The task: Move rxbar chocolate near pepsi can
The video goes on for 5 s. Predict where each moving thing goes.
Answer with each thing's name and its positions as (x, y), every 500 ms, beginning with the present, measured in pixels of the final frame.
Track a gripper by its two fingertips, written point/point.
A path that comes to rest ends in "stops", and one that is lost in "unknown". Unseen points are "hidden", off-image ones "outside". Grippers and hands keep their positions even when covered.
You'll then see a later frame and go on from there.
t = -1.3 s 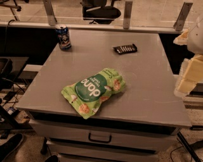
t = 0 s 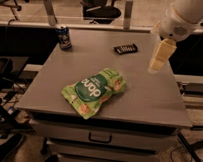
black rxbar chocolate bar: (126, 49) (126, 49) (126, 49) (126, 49) (126, 49) (126, 49) (126, 49) (125, 50) (123, 51) (119, 48) (111, 44)
robot gripper: (152, 72)/(152, 32) (145, 67)/(146, 32) (139, 61)/(141, 33) (133, 58)/(137, 33) (130, 57)/(136, 35) (128, 57)/(134, 38) (126, 58)/(133, 40) (124, 57)/(130, 43) (125, 54)/(127, 48) (120, 51)/(123, 45) (113, 47)/(115, 42)

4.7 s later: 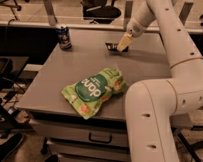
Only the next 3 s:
black rxbar chocolate bar: (117, 47) (108, 43) (99, 38) (92, 43) (85, 48) (80, 51) (79, 52)
robot gripper: (119, 50)/(121, 45) (110, 46)/(112, 40) (101, 41)/(103, 35) (93, 45)/(96, 40) (86, 49)/(88, 44) (81, 52)/(83, 47) (81, 53)/(83, 47)

